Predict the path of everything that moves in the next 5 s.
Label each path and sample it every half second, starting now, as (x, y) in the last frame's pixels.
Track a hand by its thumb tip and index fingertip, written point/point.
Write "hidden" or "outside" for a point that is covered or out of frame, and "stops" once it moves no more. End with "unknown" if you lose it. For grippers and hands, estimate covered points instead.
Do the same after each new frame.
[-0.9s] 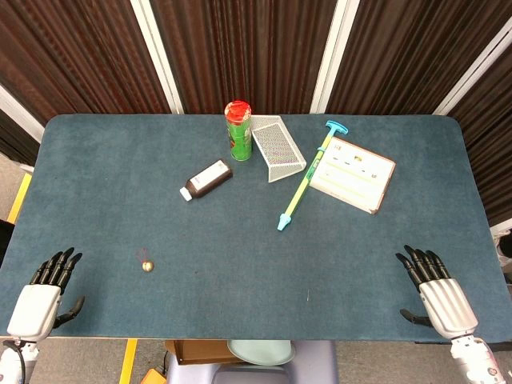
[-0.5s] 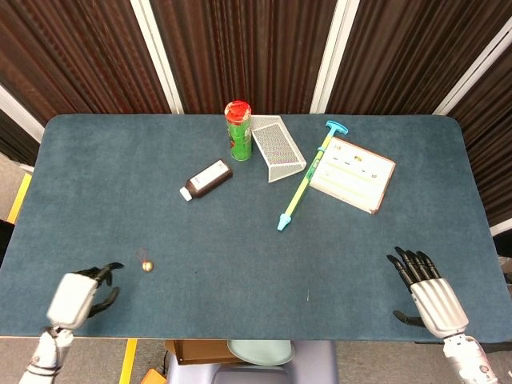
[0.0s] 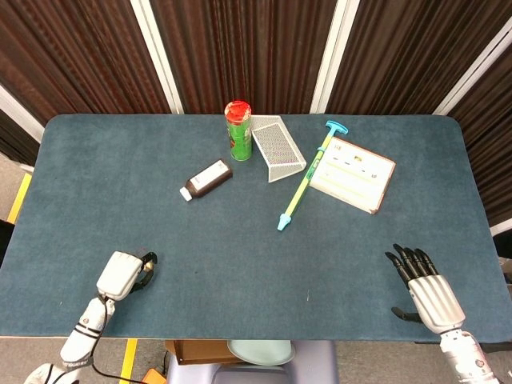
small gold bell with red string: (147, 265) (147, 265) (148, 266) (148, 266) (148, 266) (148, 265) (143, 259) (137, 258) (143, 263) stops
left robot hand: (151, 270)/(156, 262) (148, 266)/(152, 259) (146, 266)/(148, 262) (145, 265)/(147, 262) (145, 265)/(147, 262) (145, 265)/(148, 262) (139, 258)/(141, 255) (136, 259)/(138, 256) (139, 262)/(141, 259) (139, 268)/(148, 247) (92, 296)/(91, 256)

